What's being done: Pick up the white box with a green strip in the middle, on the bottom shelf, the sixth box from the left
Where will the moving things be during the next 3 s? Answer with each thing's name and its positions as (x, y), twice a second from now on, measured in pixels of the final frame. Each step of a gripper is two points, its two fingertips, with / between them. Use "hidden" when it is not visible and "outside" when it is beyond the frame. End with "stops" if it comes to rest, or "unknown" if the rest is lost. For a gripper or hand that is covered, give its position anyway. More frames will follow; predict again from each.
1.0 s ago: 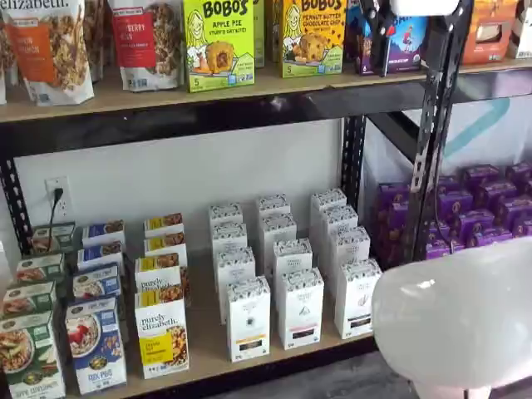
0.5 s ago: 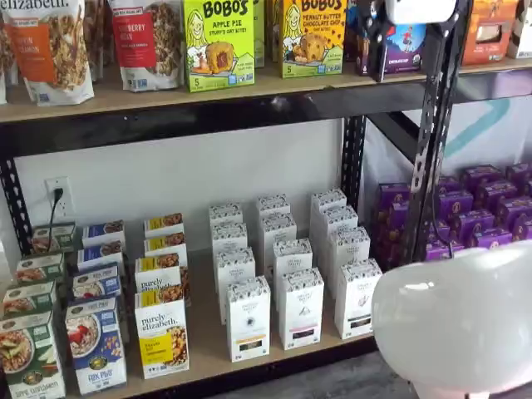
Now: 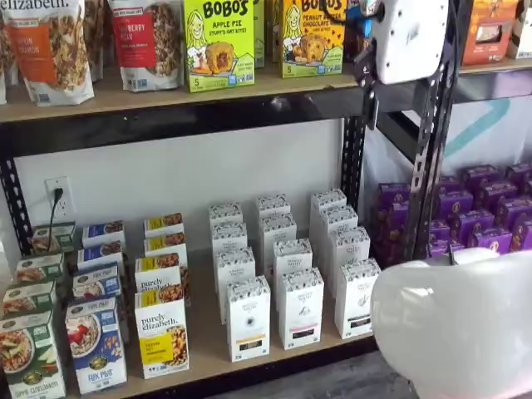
robot gripper: (371, 129)/(422, 126) (367, 182)/(410, 178) (360, 231)/(396, 225) (354, 263)/(386, 256) (351, 283)/(383, 276) (347, 294)/(379, 287) (344, 297)/(376, 290)

